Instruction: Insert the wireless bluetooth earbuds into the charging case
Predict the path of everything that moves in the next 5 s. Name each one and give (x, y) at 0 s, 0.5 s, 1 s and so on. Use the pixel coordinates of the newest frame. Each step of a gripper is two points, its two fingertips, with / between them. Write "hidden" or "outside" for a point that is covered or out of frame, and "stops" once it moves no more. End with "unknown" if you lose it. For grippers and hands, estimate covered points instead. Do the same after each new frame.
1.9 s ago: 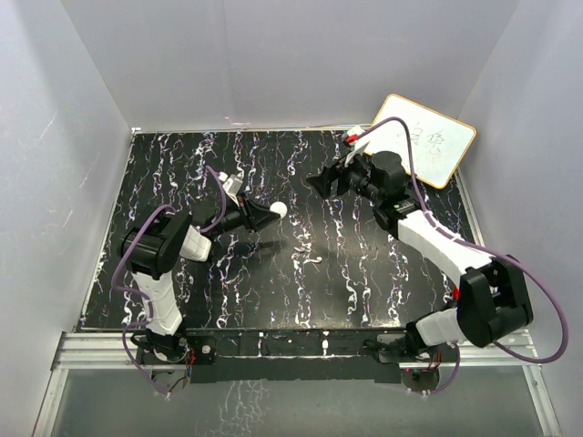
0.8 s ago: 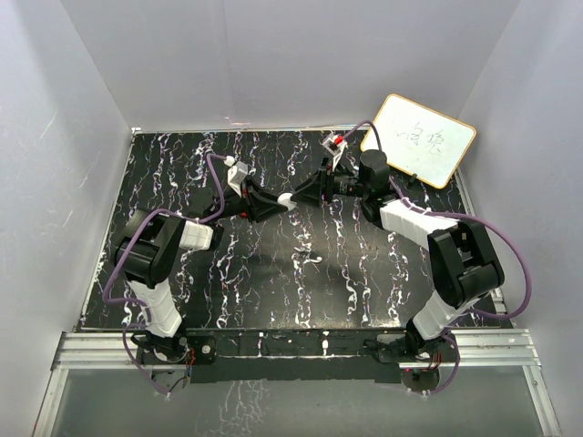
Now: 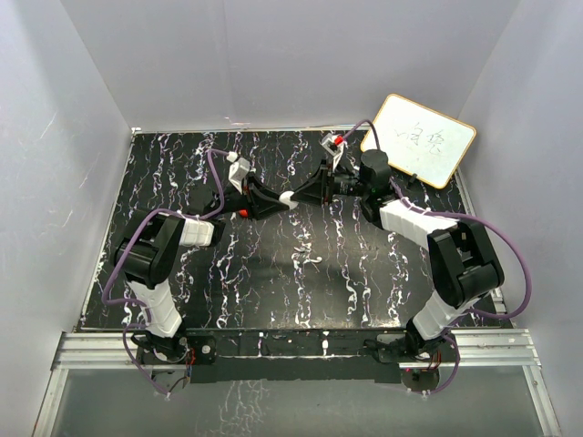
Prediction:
robot's left gripper: (290, 201)/(290, 206) (289, 198)/(289, 203) (289, 197)/(289, 202) (287, 195)/(288, 199) (292, 199)/(292, 205) (294, 200)/(294, 205) (294, 201)/(294, 206) (296, 200)/(296, 205) (296, 200)/(296, 205) (297, 203)/(297, 208) (299, 210)/(297, 217)
robot's right gripper: (290, 196)/(292, 192) (290, 193)/(290, 189) (288, 191)/(290, 187) (290, 186)/(292, 182) (298, 182)/(303, 180) (311, 173)/(318, 170) (308, 188)/(314, 181) (299, 196)/(302, 188) stops

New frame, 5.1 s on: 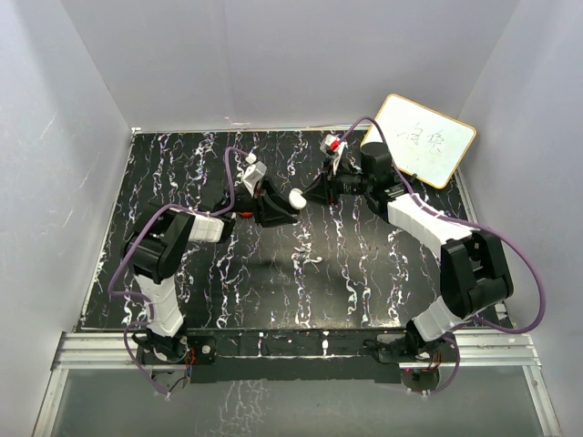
robot's left gripper: (299, 212)/(298, 219) (297, 201)/(298, 212) (291, 202)/(296, 212) (290, 199)/(296, 209) (291, 197)/(296, 207) (294, 197)/(297, 205) (298, 199)/(300, 204) (300, 204)/(301, 209) (301, 203)/(301, 206) (300, 209)/(300, 212) (297, 213)/(297, 218)

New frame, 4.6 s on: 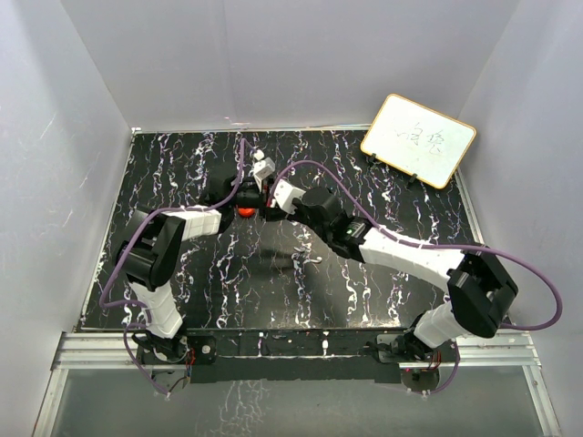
white charging case: hidden hidden hidden hidden (296, 212) (276, 199) (257, 187) stops
robot's left gripper: (299, 211)/(299, 215) (297, 212)/(297, 217) (297, 216)/(297, 221) (297, 214)/(297, 220) (296, 215)/(296, 221) (267, 186)/(270, 191) (258, 190)/(263, 194) stops
robot's right gripper: (303, 201)/(304, 198) (299, 202)/(301, 198) (298, 205)/(303, 197) (299, 203)/(306, 192) (300, 177)/(313, 166) (309, 188)/(325, 181) (303, 233)/(315, 227) (298, 242)/(309, 236) (298, 248)/(309, 242) stops

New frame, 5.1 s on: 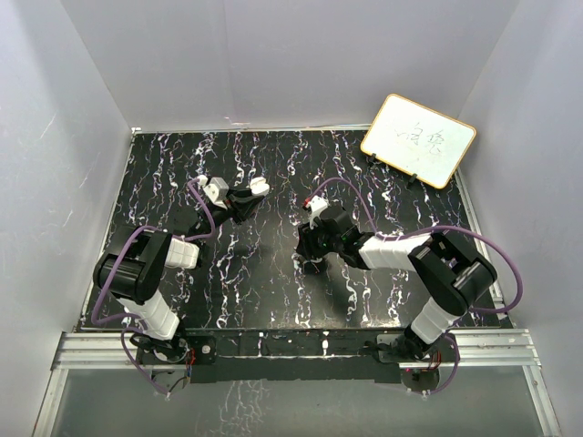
white charging case: (259, 187) (259, 187) (259, 187) (263, 188) (274, 191) (287, 202) (288, 202) (289, 202) (290, 201) hidden hidden
white earbud: hidden hidden (300, 249) (303, 247) hidden (302, 191) hidden hidden hidden hidden hidden
robot's left gripper: (260, 190)/(264, 195) (260, 190)/(264, 195) (260, 190)/(264, 195) (262, 192)/(266, 197) (275, 195)/(278, 200) (288, 206)/(290, 212) (289, 204)/(291, 210) (290, 205)/(291, 211) (292, 201)/(293, 207) (294, 199)/(295, 205) (295, 196)/(296, 202)
robot's right gripper: (297, 249)/(306, 244) (298, 249)/(305, 245) (300, 247)/(304, 245) (305, 235)/(308, 233) (301, 198)/(305, 195) (304, 192)/(308, 189) (310, 194)/(314, 190) (303, 194)/(307, 190) (298, 187)/(302, 184) (302, 185)/(306, 181) (300, 190)/(302, 185)

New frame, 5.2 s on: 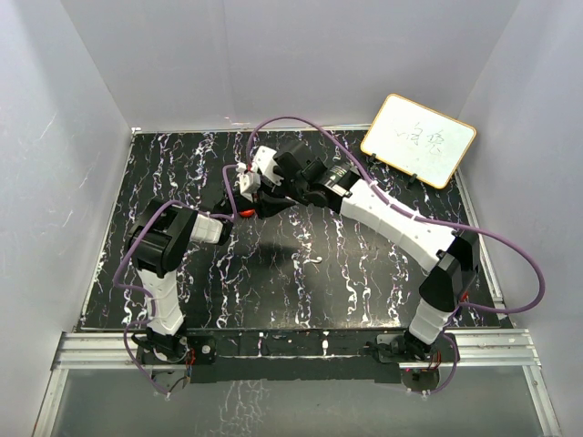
robot's right gripper: (299, 191)/(302, 186) (307, 194)/(309, 189) (302, 177)/(303, 172) (302, 181)/(302, 176) (300, 184)/(300, 179) (295, 186)/(294, 180) (295, 189)/(294, 184) (294, 193)/(293, 188) (292, 195)/(290, 190) (289, 198)/(287, 194) (288, 199)/(286, 195)

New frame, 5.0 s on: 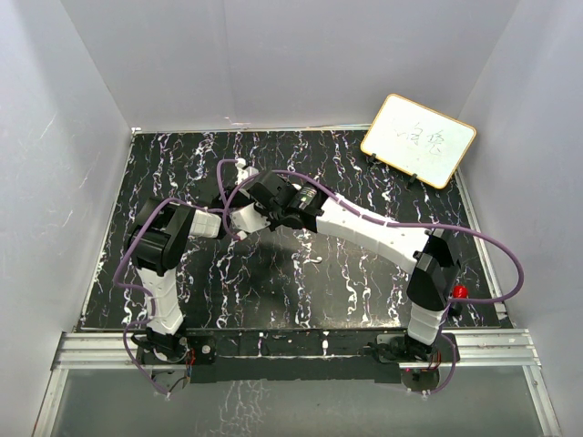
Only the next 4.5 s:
robot's left gripper: (294, 197)/(294, 203) (294, 198)/(294, 205) (294, 200)/(294, 205) (288, 189)/(289, 195) (278, 188)/(281, 193) (277, 193)/(279, 199) stops
robot's right gripper: (288, 199)/(286, 195) (287, 201)/(284, 194) (289, 198)/(287, 190) (305, 195)/(311, 179) (314, 235)/(325, 228) (308, 254)/(322, 253) (305, 252)/(321, 254) (310, 255)/(325, 257) (315, 258)/(328, 260) (316, 256)/(326, 258)

